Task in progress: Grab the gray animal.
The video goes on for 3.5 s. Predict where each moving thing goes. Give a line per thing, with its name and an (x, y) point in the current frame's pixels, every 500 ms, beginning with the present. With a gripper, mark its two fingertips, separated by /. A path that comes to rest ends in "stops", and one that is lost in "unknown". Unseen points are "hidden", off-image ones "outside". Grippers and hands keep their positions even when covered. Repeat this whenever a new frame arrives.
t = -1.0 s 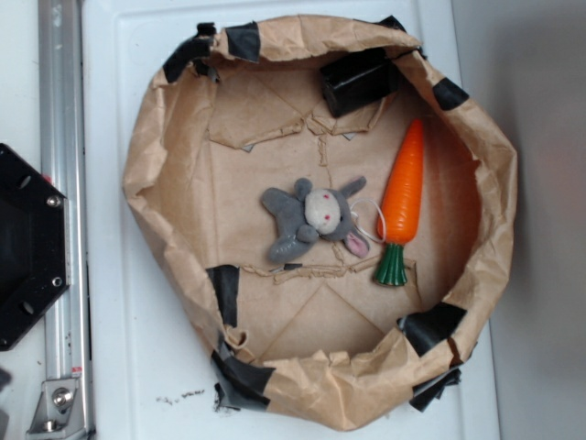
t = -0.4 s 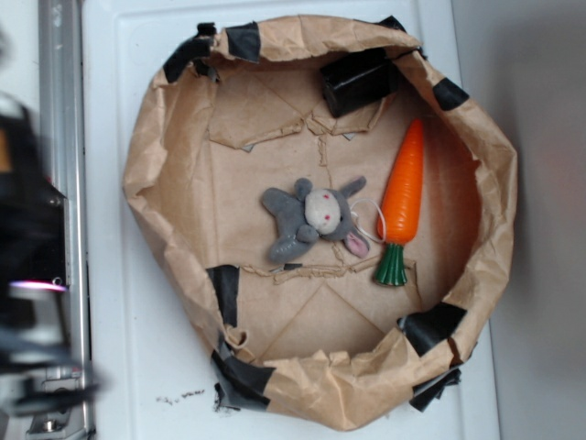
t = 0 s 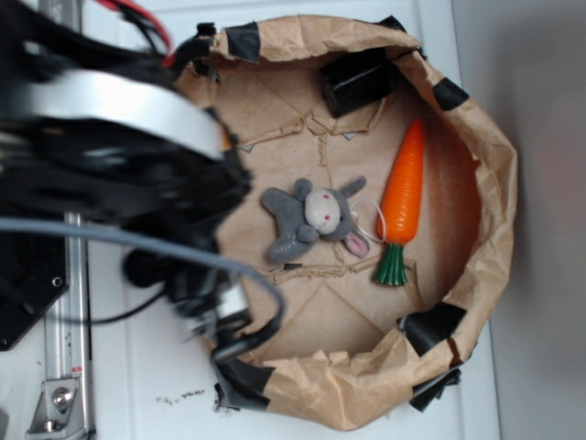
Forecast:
gray plush bunny: (311, 219) (311, 219) (311, 225) (324, 209) (324, 206) (324, 206) hidden hidden
black robot gripper: (168, 202)/(176, 280) (252, 179)/(260, 256) (286, 181)/(291, 264) (304, 160)/(297, 233) (295, 136)/(279, 198) (315, 152)/(305, 222) (322, 172)/(312, 249) (334, 179)/(321, 257)

